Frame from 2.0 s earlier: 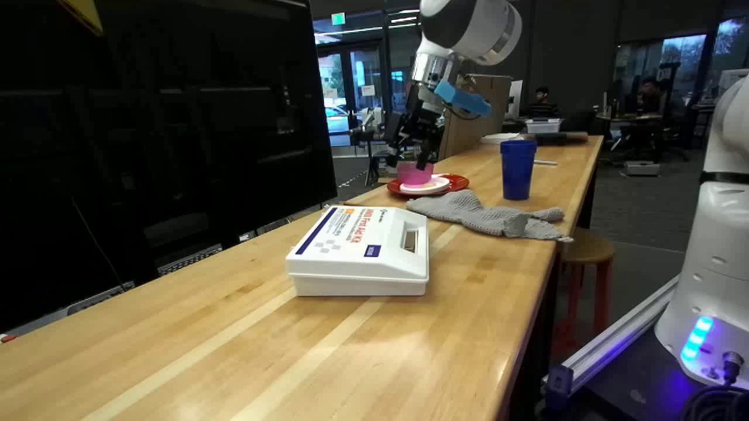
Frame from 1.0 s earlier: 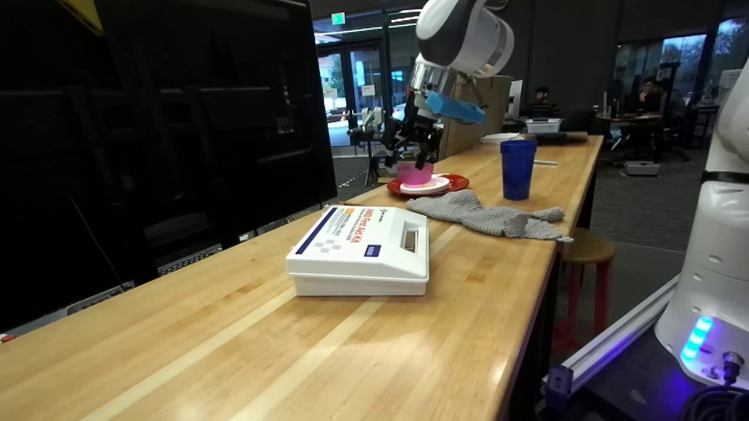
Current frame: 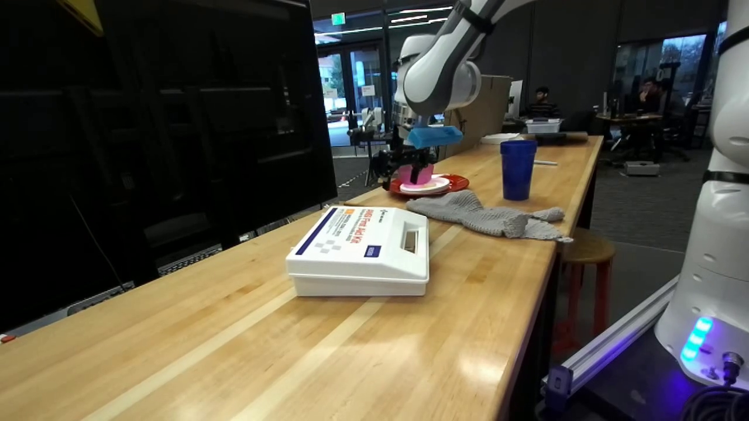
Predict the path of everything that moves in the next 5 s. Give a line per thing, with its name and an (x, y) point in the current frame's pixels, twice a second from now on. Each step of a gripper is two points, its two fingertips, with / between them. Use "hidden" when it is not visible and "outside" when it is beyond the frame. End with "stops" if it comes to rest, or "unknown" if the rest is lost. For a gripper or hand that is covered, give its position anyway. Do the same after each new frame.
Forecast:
gripper: (412, 184)/(387, 190) (411, 180)/(396, 191) (409, 171)/(397, 184) (408, 176)/(398, 190) (402, 168)/(393, 183) (409, 164)/(401, 179) (413, 165)/(405, 180) (415, 175)/(408, 187) (413, 182)/(412, 184) (412, 181)/(412, 181) (420, 177)/(420, 177)

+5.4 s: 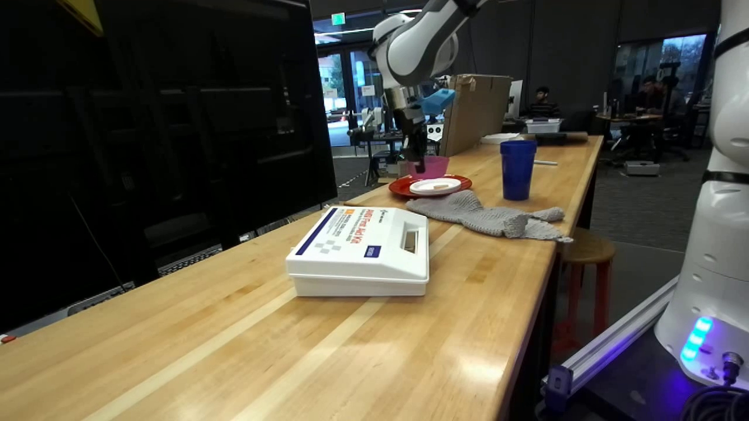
pink plastic bowl: (428, 168) (430, 175) (441, 194) (456, 203) (471, 205) (477, 203) stops
gripper: (422, 172)/(422, 173) (419, 178)/(419, 178) (428, 195)/(427, 196) (443, 204)/(442, 204) (454, 207)/(453, 208) (461, 203)/(460, 203) (463, 209)/(462, 210) (464, 213)/(460, 214) (465, 214)/(446, 219) (466, 216)/(441, 223) (471, 211)/(451, 223)

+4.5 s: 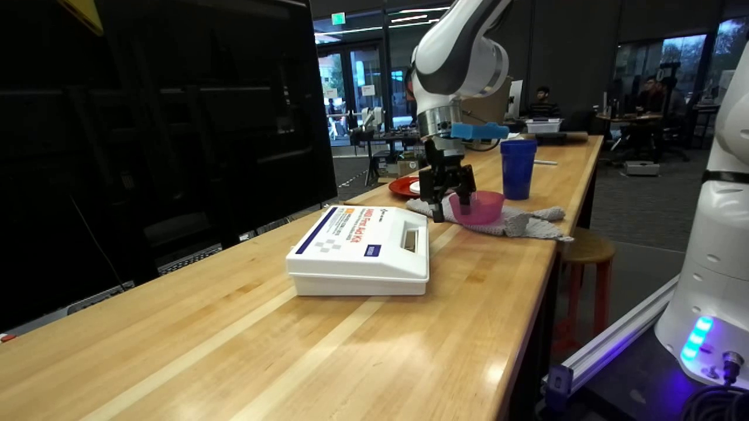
gripper: (466, 216)/(441, 224) (471, 210)/(452, 223) (452, 177)/(432, 190) (450, 135)/(425, 146) (474, 125)/(446, 139) (483, 132)/(455, 148) (471, 149)/(448, 164) (493, 149)/(470, 165) (512, 152)/(484, 167) (538, 156)/(503, 171) (533, 154)/(496, 167)

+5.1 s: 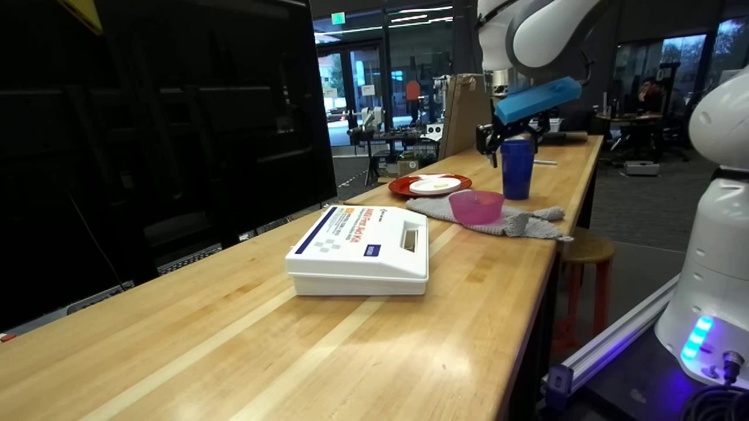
gripper: (531, 154)/(495, 167) (529, 155)/(494, 169) (527, 162)/(492, 175) (529, 163)/(493, 174) (520, 165)/(484, 174) (520, 169)/(485, 178) (521, 169)/(485, 178) (523, 175)/(487, 184) (527, 175)/(491, 183) (532, 179)/(496, 187) (531, 181)/(495, 186)

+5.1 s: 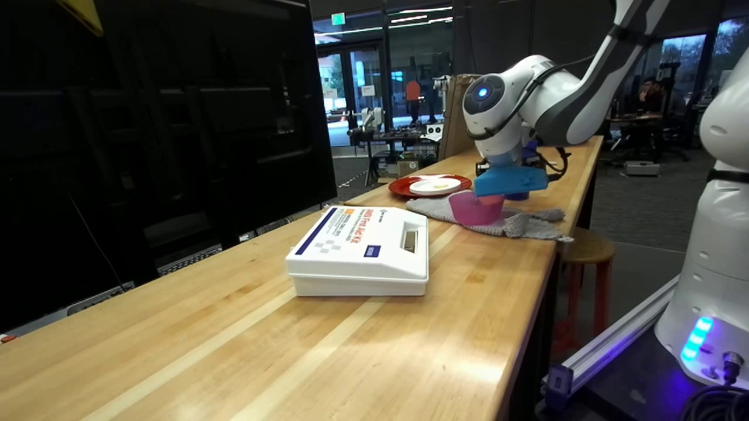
gripper: (531, 181)/(495, 185) (531, 184)/(496, 188) (533, 192)/(498, 199) (527, 190)/(494, 199) (520, 186)/(487, 197) (510, 178)/(477, 190) (507, 170)/(474, 182) (506, 158)/(473, 170) (521, 157)/(488, 171) (525, 157)/(492, 170) (533, 163)/(498, 175)

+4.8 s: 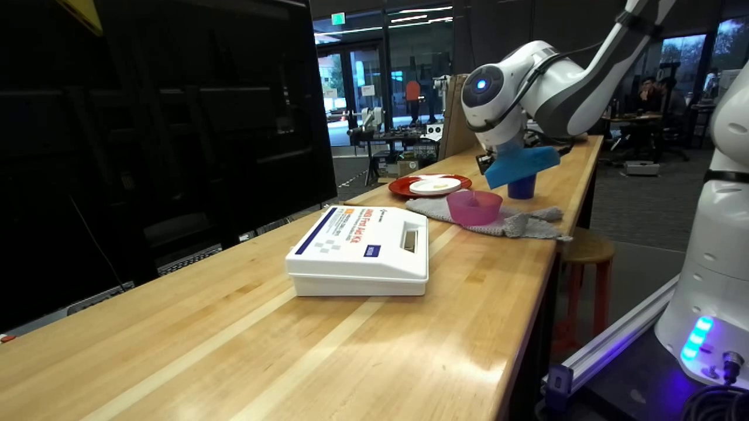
gripper: (531, 161)/(496, 174) (535, 163)/(500, 175) (551, 170)/(515, 180) (557, 185)/(522, 195) (553, 186)/(519, 197) (547, 183)/(513, 195) (540, 172)/(506, 185) (540, 161)/(506, 175) (548, 159)/(514, 175) (559, 164)/(525, 180) (555, 180)/(521, 193)

